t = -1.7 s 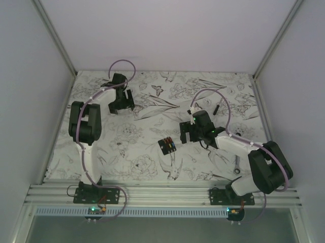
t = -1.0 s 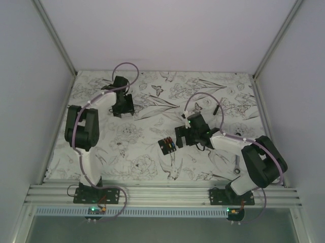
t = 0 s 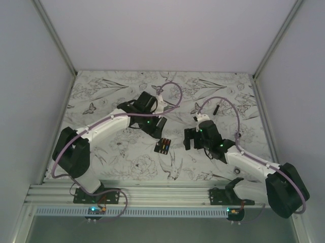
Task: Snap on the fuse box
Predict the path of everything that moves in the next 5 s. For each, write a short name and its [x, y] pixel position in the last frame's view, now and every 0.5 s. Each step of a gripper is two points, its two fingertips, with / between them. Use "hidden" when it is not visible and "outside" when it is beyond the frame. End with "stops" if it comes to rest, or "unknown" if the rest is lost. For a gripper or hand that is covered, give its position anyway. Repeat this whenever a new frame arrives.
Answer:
robot's left gripper: [153, 132]/[161, 138] [161, 138]/[164, 147] [166, 140]/[163, 151] [168, 140]/[164, 150] [168, 139]/[163, 152] [169, 135]/[164, 151] [155, 131]/[163, 146] [138, 137]/[154, 142] [139, 145]/[154, 144] [150, 147]/[161, 145] [159, 148]/[162, 148]
robot's right gripper: [184, 142]/[199, 138] [183, 138]/[198, 135] [195, 136]/[210, 136] [198, 135]/[213, 136] [197, 136]/[212, 137] [190, 139]/[203, 139] [172, 141]/[183, 139] [167, 140]/[176, 139] [165, 139]/[170, 138] [168, 140]/[175, 139] [167, 146]/[172, 146]

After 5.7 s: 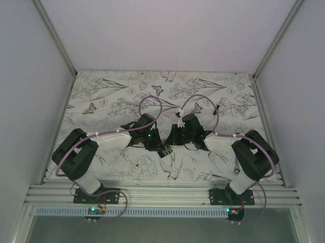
robot's left gripper: [162, 151]/[164, 150] [161, 152]/[166, 151] [158, 149]/[165, 148] [161, 147]/[165, 146] [162, 148]/[164, 148] [162, 149]/[163, 148] [155, 151]/[164, 149] [131, 139]/[147, 135] [91, 135]/[107, 127] [92, 131]/[109, 127] [101, 126]/[117, 126]
robot's right gripper: [166, 144]/[168, 144] [169, 145]/[172, 144] [170, 146]/[174, 145] [169, 148]/[173, 147] [169, 148]/[172, 147] [169, 149]/[171, 147] [168, 146]/[172, 144] [174, 138]/[185, 133] [213, 123]/[230, 125] [220, 122]/[237, 125] [218, 117]/[235, 119]

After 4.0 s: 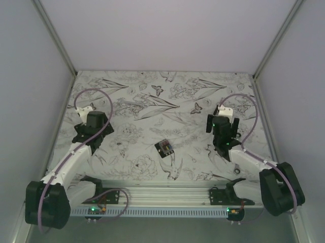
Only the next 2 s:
robot's left gripper: [90, 136]/[106, 127] [93, 131]/[110, 127] [101, 127]/[117, 127] [103, 125]/[119, 126] [103, 125]/[119, 126]
robot's right gripper: [213, 123]/[231, 126] [220, 122]/[237, 125] [218, 117]/[234, 119] stops

